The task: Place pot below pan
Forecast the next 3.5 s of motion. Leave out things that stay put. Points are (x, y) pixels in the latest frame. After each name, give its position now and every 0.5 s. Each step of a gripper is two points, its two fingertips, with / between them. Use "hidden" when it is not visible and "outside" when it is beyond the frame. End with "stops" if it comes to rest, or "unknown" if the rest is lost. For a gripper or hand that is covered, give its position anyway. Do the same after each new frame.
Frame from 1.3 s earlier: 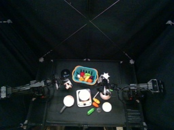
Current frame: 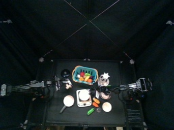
small white pot: (84, 95) (84, 95) (84, 95) (84, 95) (83, 95) (82, 96) (78, 107) (74, 112)
robot's right gripper: (89, 95)/(90, 90) (85, 95)/(86, 90) (84, 93)/(85, 88) (83, 92)/(84, 87) (83, 91)/(83, 90) (81, 91)/(82, 90) (78, 102)/(78, 101) (72, 108)/(72, 107)

